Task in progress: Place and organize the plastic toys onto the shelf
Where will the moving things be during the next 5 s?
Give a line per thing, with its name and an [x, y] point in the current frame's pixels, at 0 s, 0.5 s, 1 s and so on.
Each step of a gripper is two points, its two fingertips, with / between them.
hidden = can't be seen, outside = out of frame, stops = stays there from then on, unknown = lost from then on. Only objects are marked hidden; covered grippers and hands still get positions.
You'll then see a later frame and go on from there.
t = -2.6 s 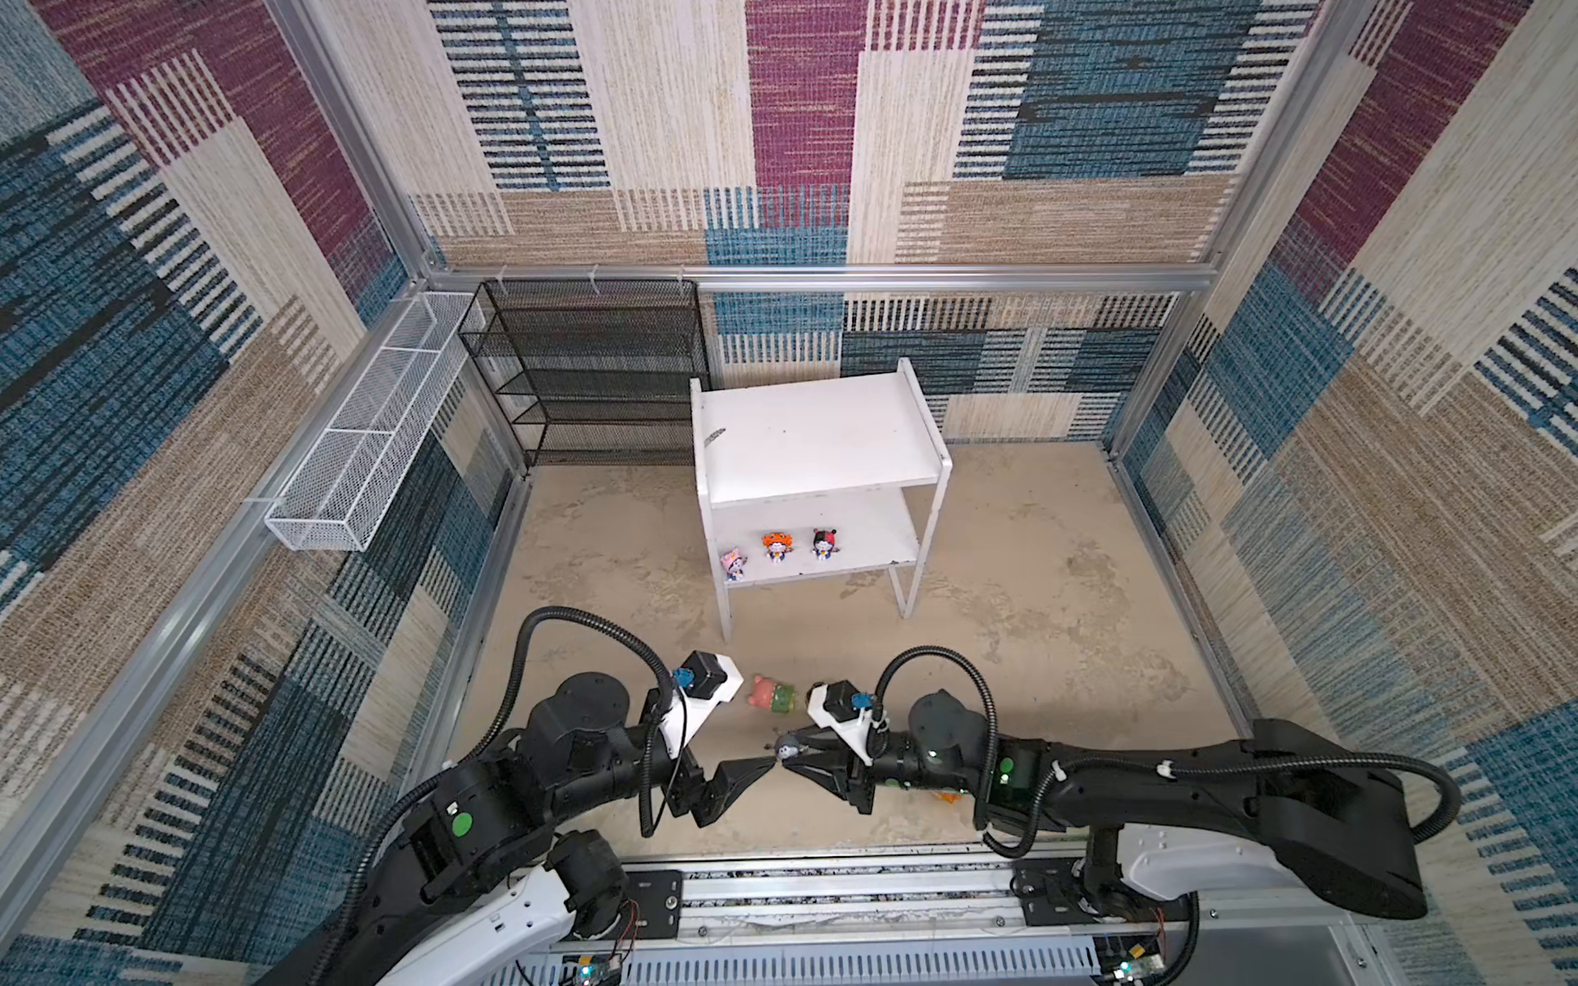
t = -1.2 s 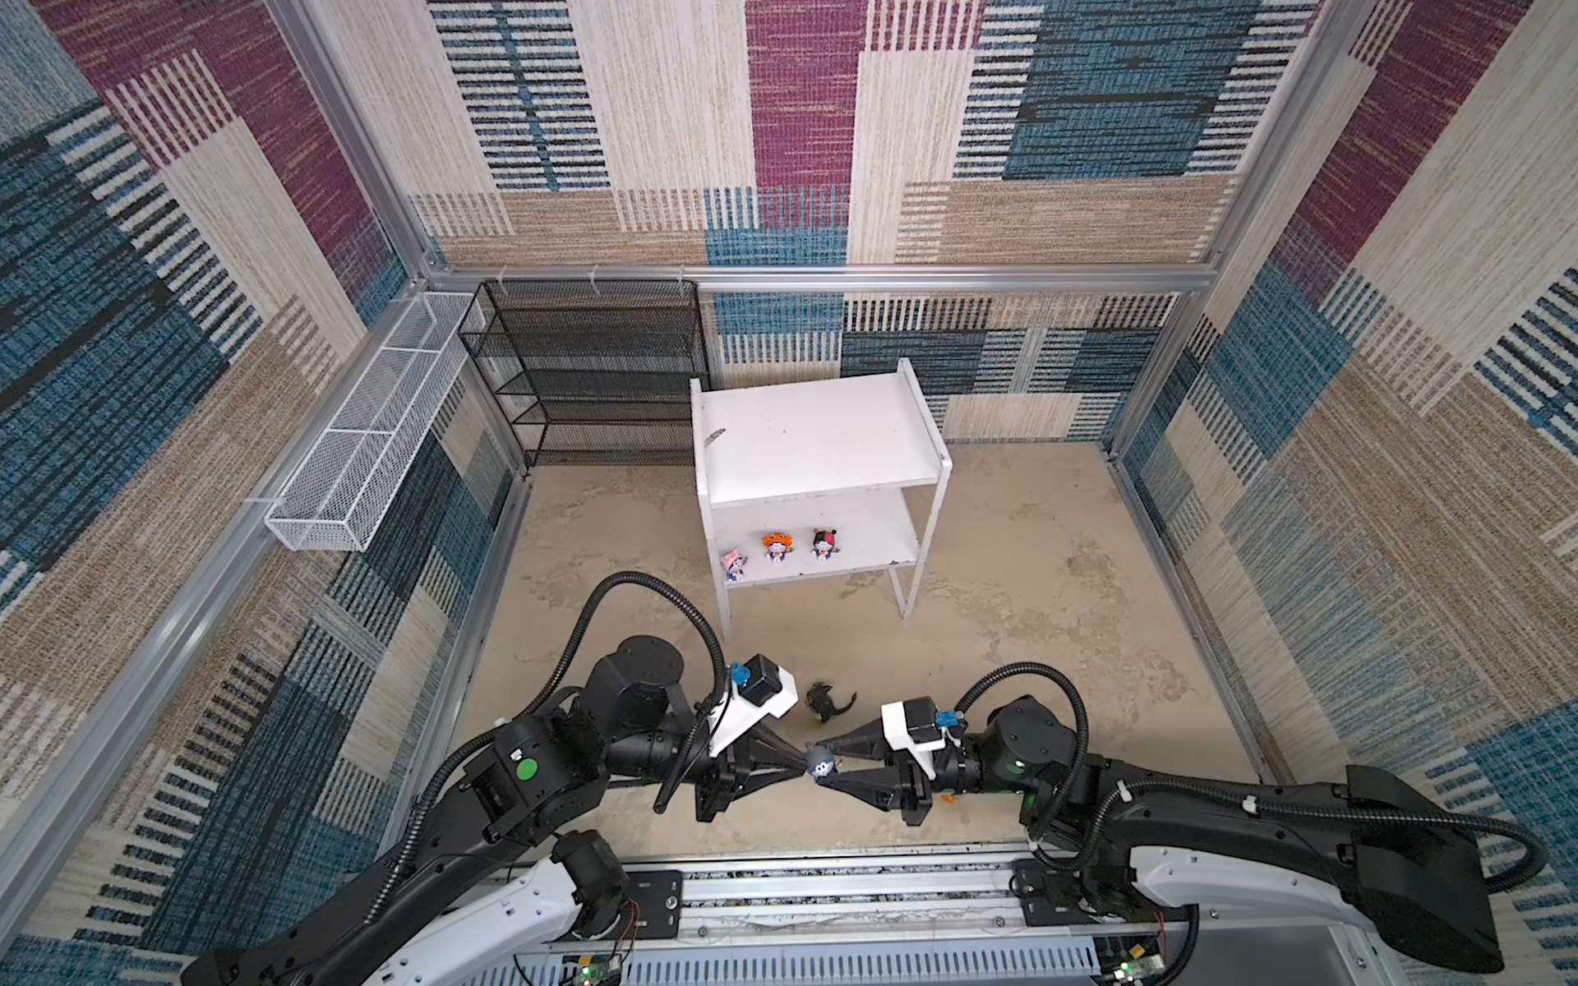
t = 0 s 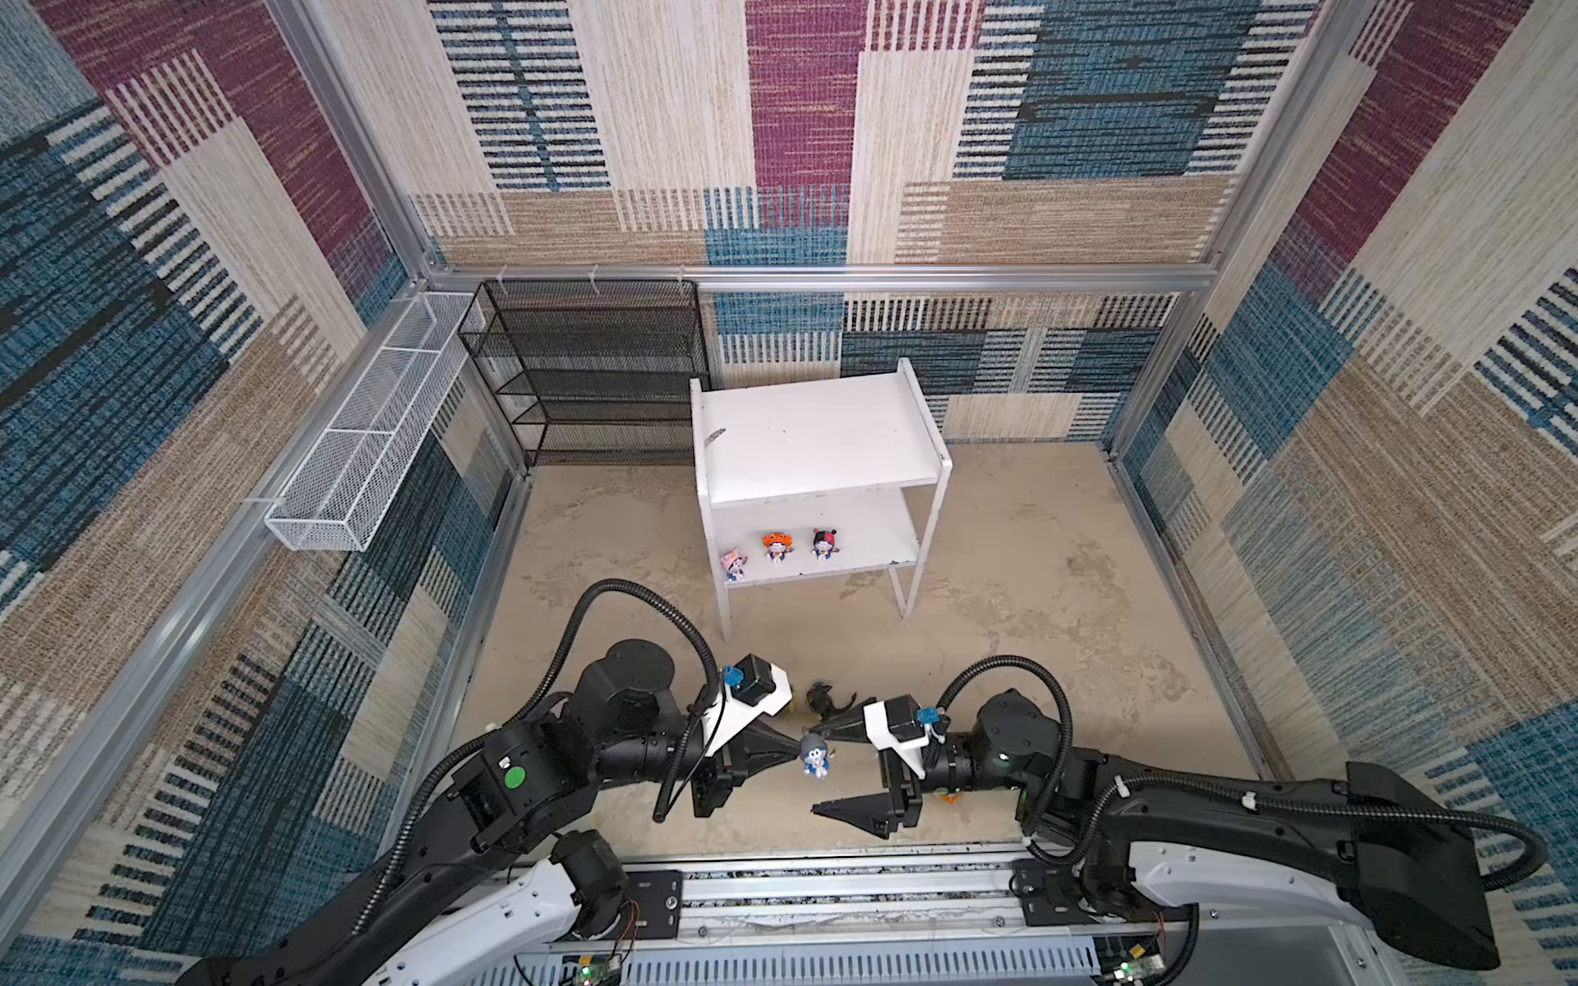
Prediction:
small gray toy figure: [814, 754] [822, 756] [831, 757] [830, 751] [828, 744] [865, 663] [878, 589] [870, 562] [868, 552] stops
robot's left gripper: [796, 751]/[796, 754] [805, 749]/[806, 753] [812, 754]/[812, 758] [811, 758]/[811, 761] [804, 731]/[812, 782] [786, 708]/[804, 799] stops
robot's right gripper: [814, 808]/[809, 738] [814, 806]/[810, 738] [824, 789]/[823, 730] [819, 776]/[818, 743] [820, 761]/[820, 735] [856, 676]/[866, 658] [869, 596]/[883, 582] [858, 568]/[873, 554] [858, 557]/[873, 543] stops

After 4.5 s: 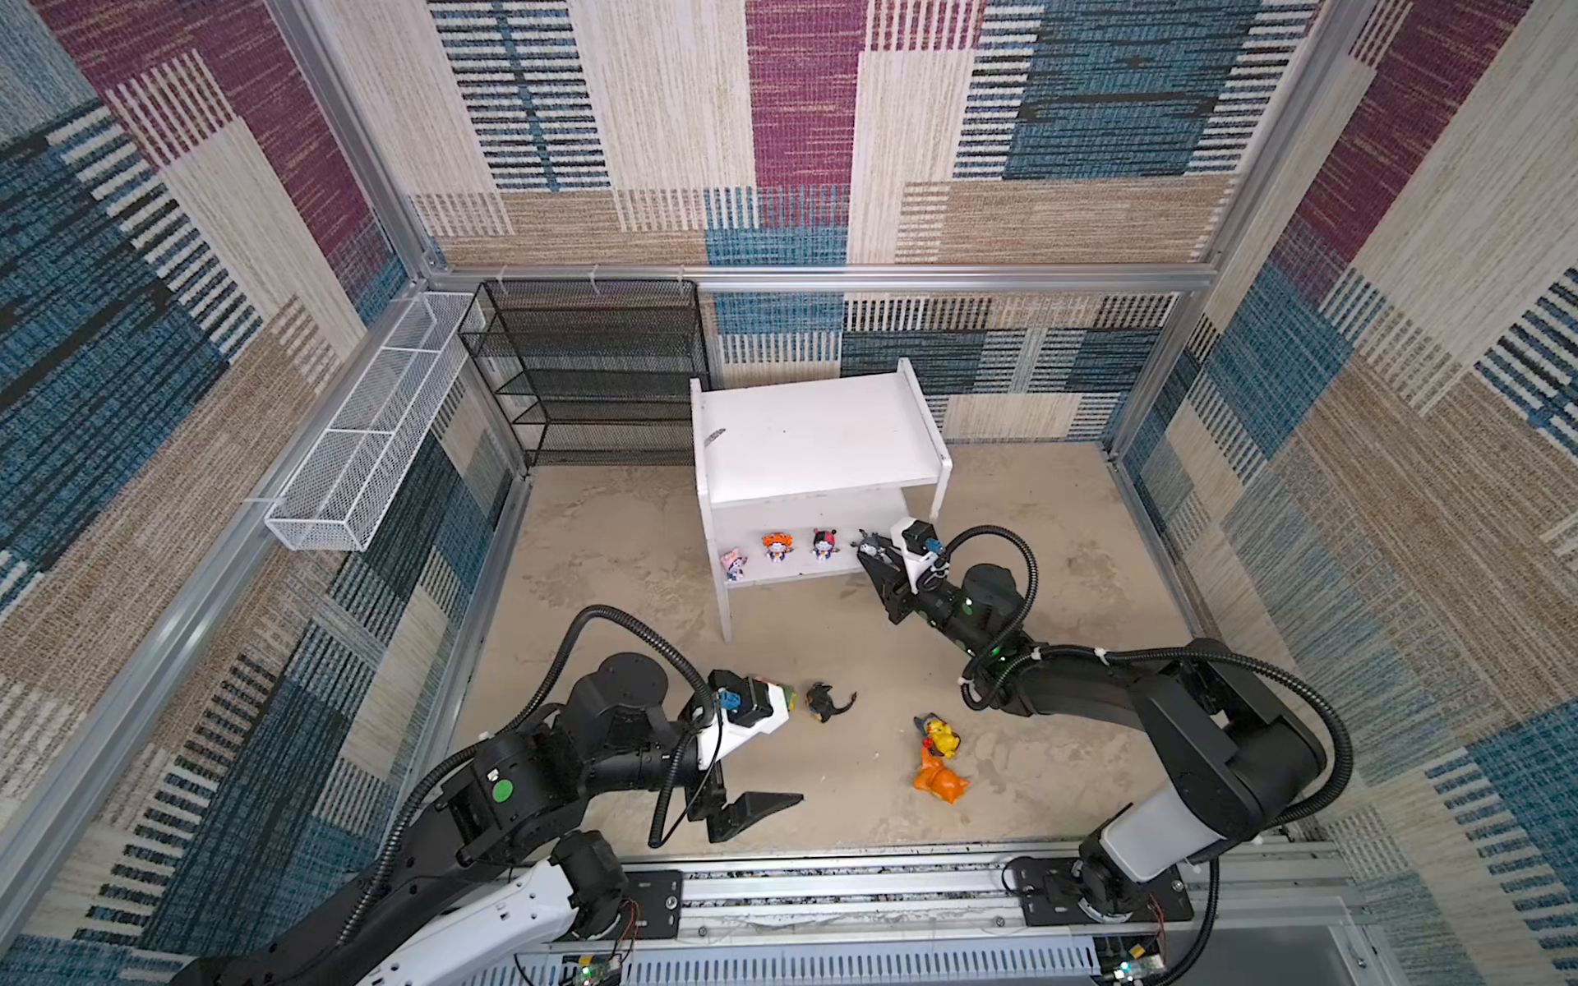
small gray toy figure: [868, 545] [865, 542] [863, 542] [863, 542] [870, 545] [890, 589] [906, 643] [921, 696] [927, 717] [913, 721] [876, 730]
robot's left gripper: [780, 707]/[799, 798] [779, 707]/[799, 797] [778, 707]/[798, 798] [777, 705]/[798, 796] [776, 705]/[797, 796] [785, 704]/[804, 794] [824, 712]/[838, 776] [891, 732]/[901, 777] [907, 726]/[914, 750] [903, 732]/[903, 735] [825, 717]/[825, 720]
robot's right gripper: [859, 553]/[875, 540] [858, 548]/[874, 535] [855, 552]/[872, 538] [853, 551]/[871, 536] [861, 551]/[874, 540] [880, 598]/[891, 582] [910, 697]/[914, 674] [917, 724]/[918, 700] [918, 728]/[919, 703] [914, 730]/[916, 701] [869, 729]/[876, 660]

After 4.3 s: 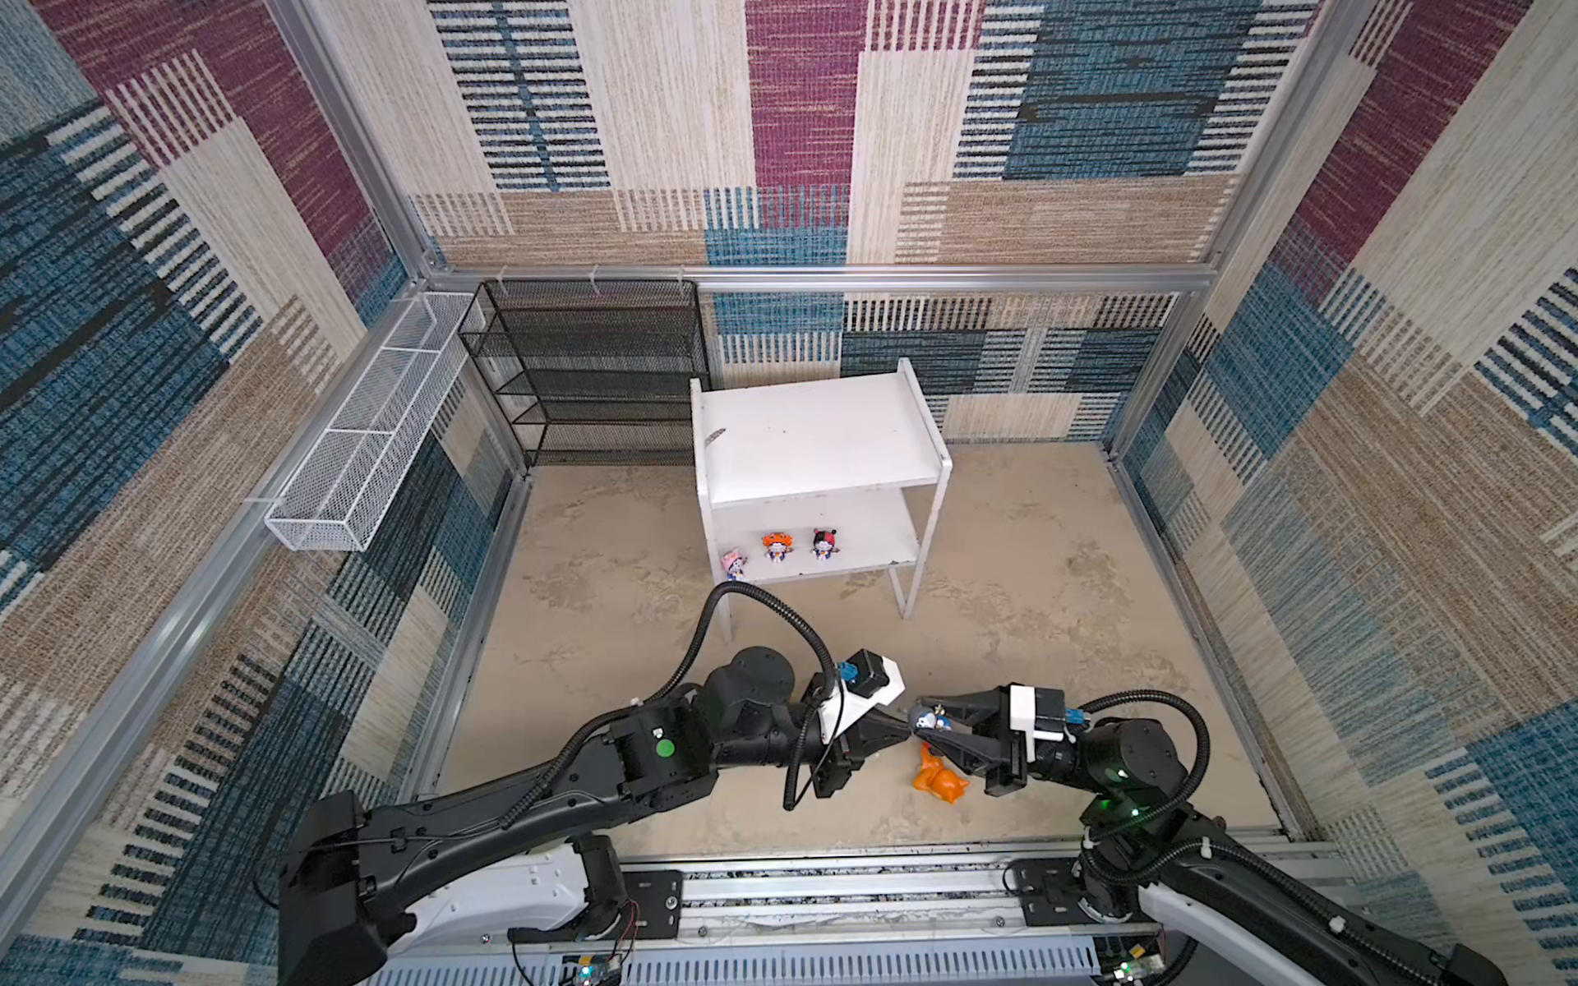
small gray toy figure: [927, 717] [891, 726] [855, 735] [819, 744] [818, 743] [817, 742] [816, 742] [821, 696] [856, 606] [860, 572] [863, 544]
robot's left gripper: [907, 732]/[908, 737] [868, 707]/[869, 710] [792, 733]/[793, 736] [790, 746]/[791, 750] [790, 746]/[790, 749] [791, 746]/[792, 749] [791, 748]/[792, 751] [775, 698]/[794, 766] [747, 685]/[779, 770] stops
robot's right gripper: [916, 729]/[918, 704] [891, 751]/[896, 673] [853, 756]/[843, 684] [813, 769]/[801, 716] [801, 763]/[794, 732] [804, 763]/[797, 733] [804, 759]/[798, 735] [808, 733]/[807, 711] [846, 616]/[855, 600] [854, 568]/[865, 554] [853, 549]/[865, 536]

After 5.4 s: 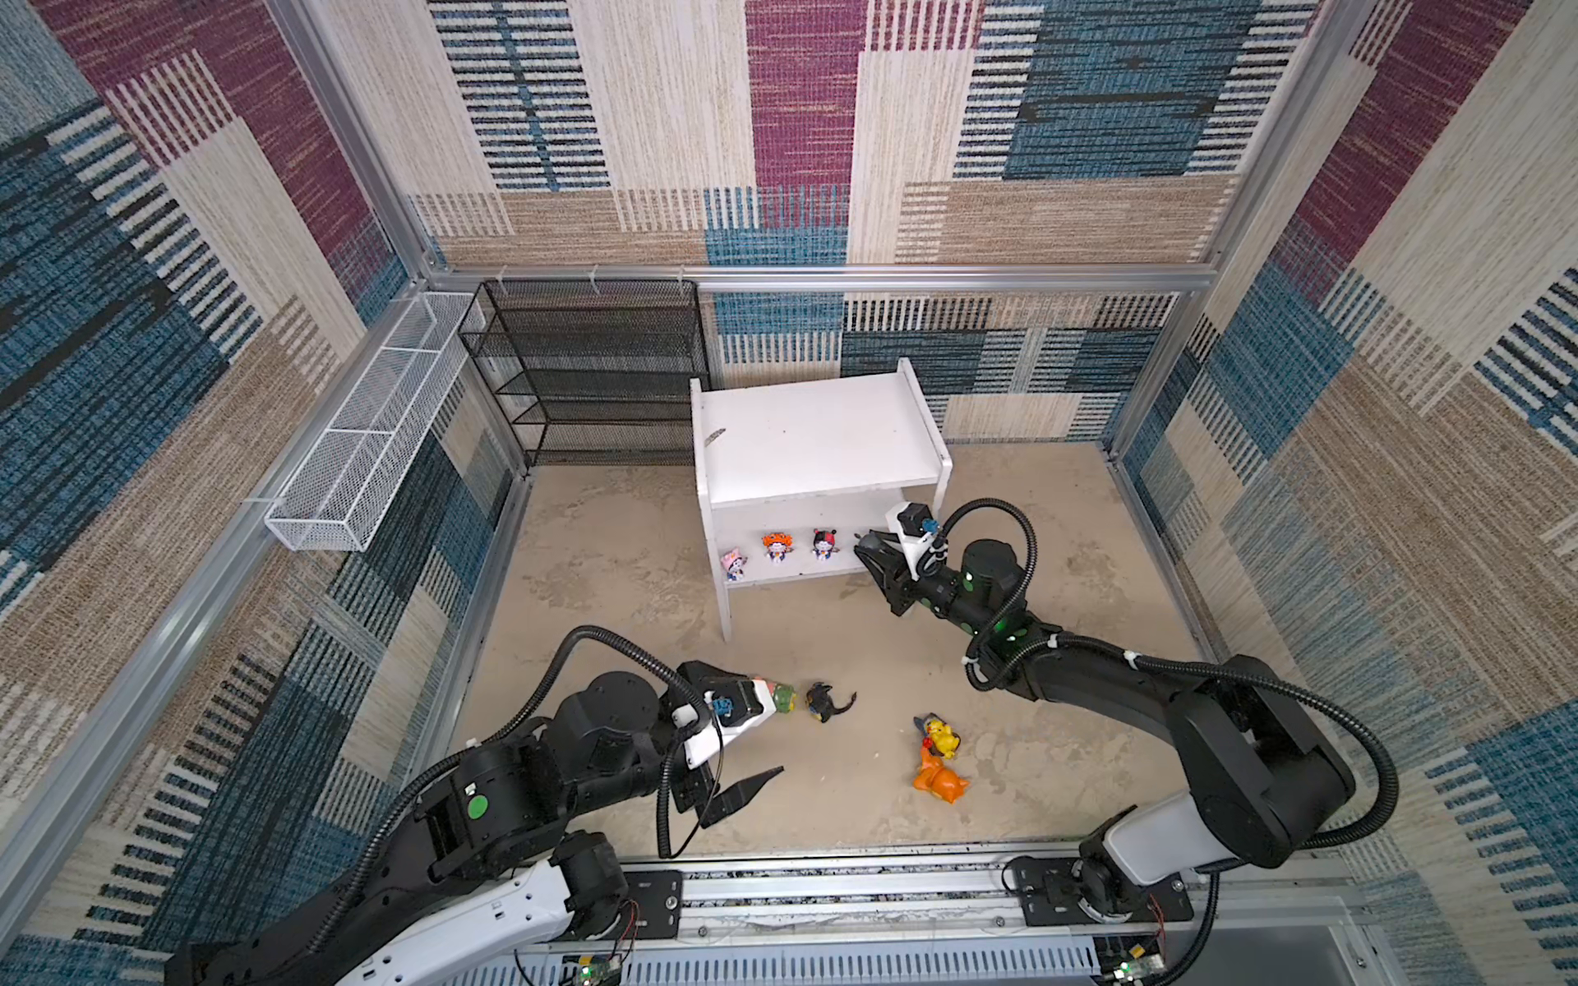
robot's left gripper: [746, 683]/[779, 769] [747, 678]/[781, 764] [725, 635]/[775, 710] stops
robot's right gripper: [857, 548]/[870, 536] [857, 546]/[870, 536] [857, 546]/[870, 536] [855, 544]/[869, 534] [853, 546]/[871, 533] [851, 546]/[872, 530] [849, 546]/[875, 527] [855, 547]/[881, 528] [859, 548]/[882, 532] [861, 557]/[883, 539] [884, 610]/[907, 587]

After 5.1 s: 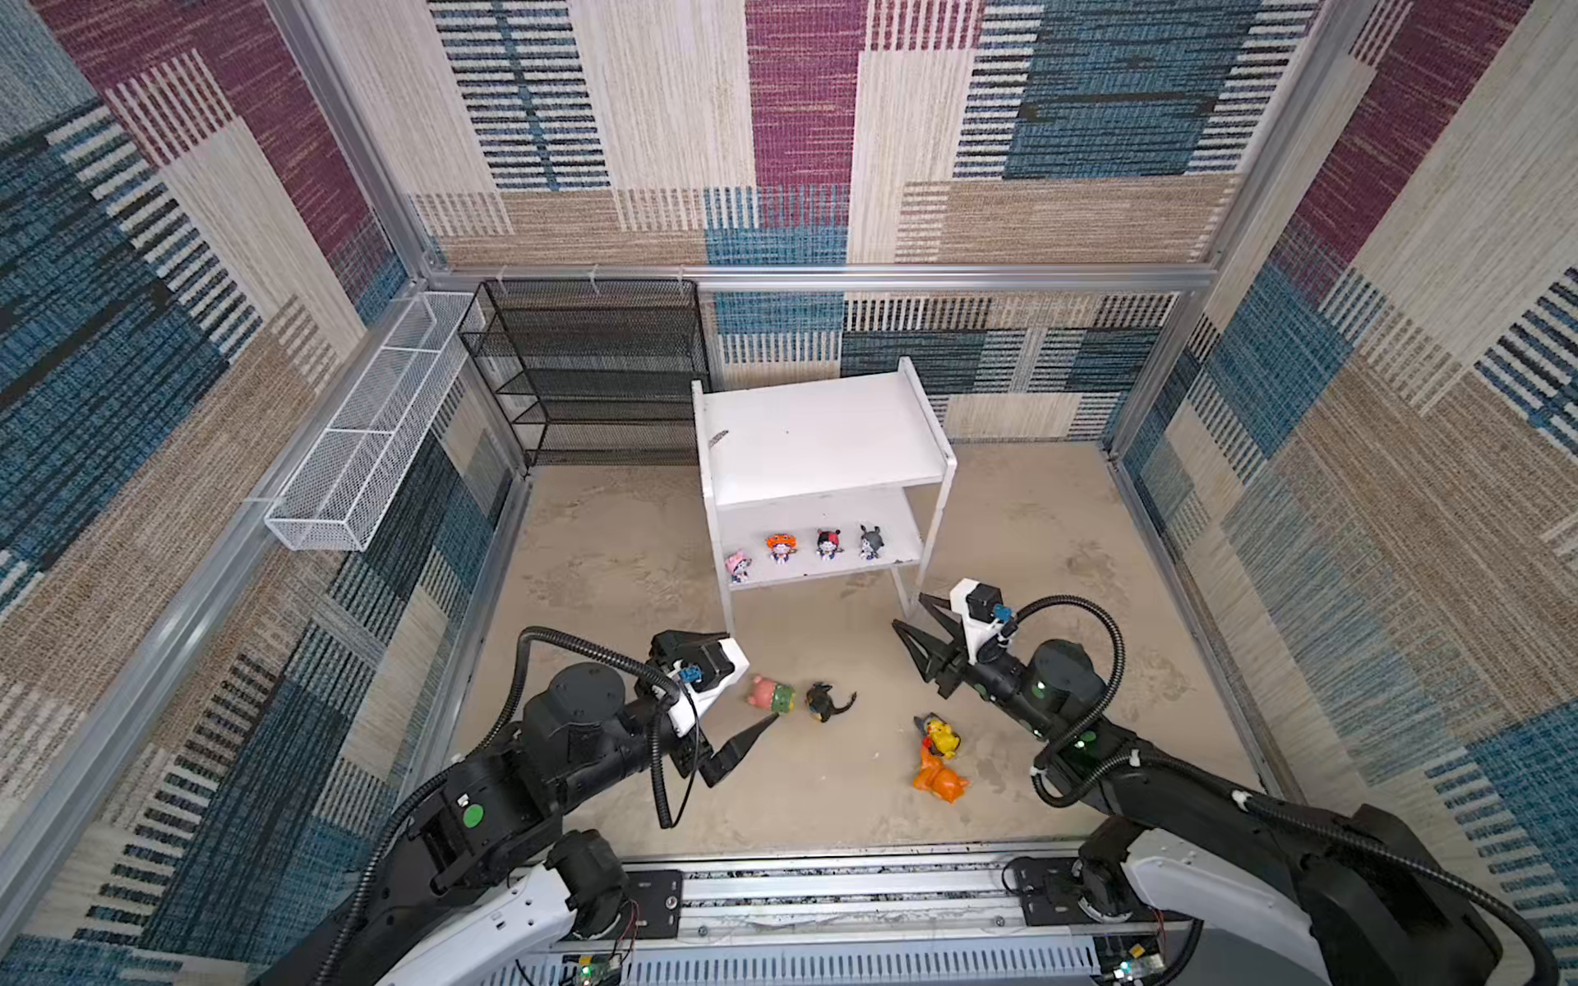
black and yellow toy figure: [826, 703] [826, 703] [826, 703] [826, 703] [825, 702] [824, 700] [824, 676] [822, 631] [808, 552] [768, 480] [741, 468]
robot's left gripper: [727, 639]/[774, 714] [716, 638]/[772, 700] [695, 647]/[759, 692] [685, 645]/[750, 689] [684, 645]/[749, 688] [688, 646]/[752, 691] [684, 651]/[747, 701] [681, 652]/[743, 705] [688, 657]/[746, 714] [679, 617]/[743, 680] [685, 586]/[751, 652]
robot's right gripper: [894, 623]/[919, 600] [878, 696]/[907, 660] [821, 754]/[852, 707] [810, 720]/[842, 694] [799, 704]/[830, 681] [805, 699]/[824, 683] [799, 697]/[813, 678] [815, 640]/[824, 617] [799, 557]/[804, 531] [758, 481]/[761, 457] [731, 472]/[730, 450]

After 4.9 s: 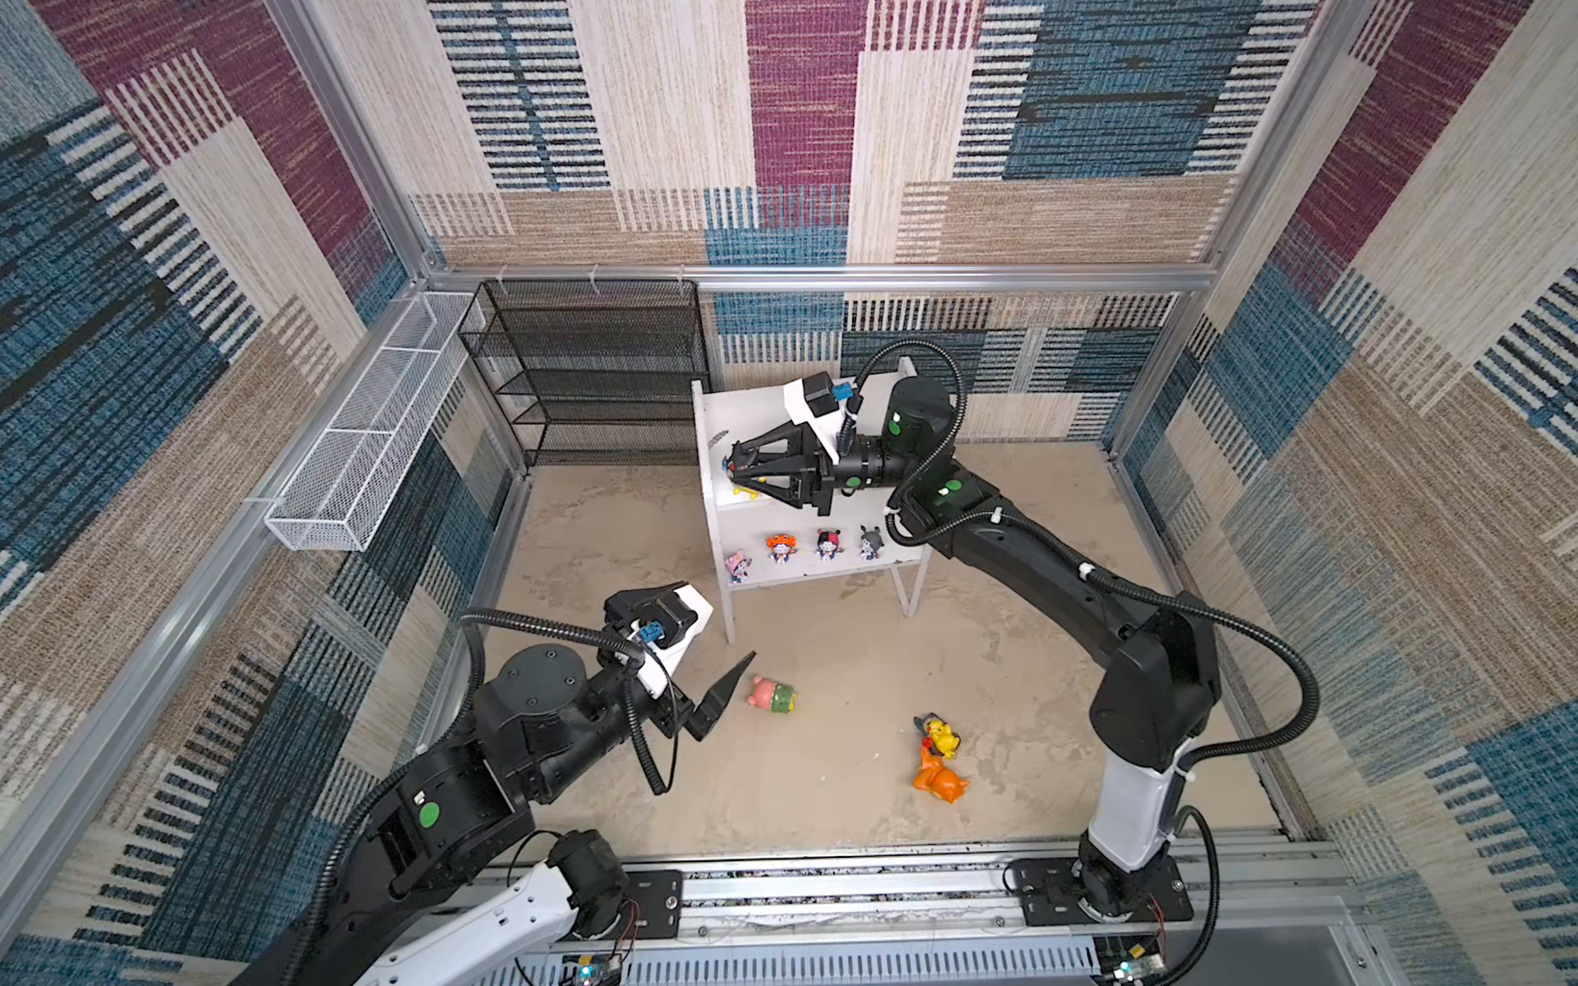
robot's left gripper: [685, 588]/[751, 654] [683, 589]/[749, 655] [680, 589]/[746, 656] [681, 592]/[746, 660] [682, 591]/[748, 659] [682, 592]/[747, 660] [682, 592]/[748, 661] [685, 594]/[749, 663] [686, 595]/[750, 663] [672, 603]/[738, 668] [663, 613]/[730, 676]
robot's right gripper: [735, 474]/[735, 452] [728, 472]/[727, 451] [727, 470]/[726, 448] [727, 463]/[727, 435] [730, 464]/[730, 435] [738, 461]/[740, 431] [744, 456]/[747, 427] [748, 452]/[752, 423] [767, 460]/[776, 412] [769, 649]/[791, 568] [793, 752]/[822, 695]

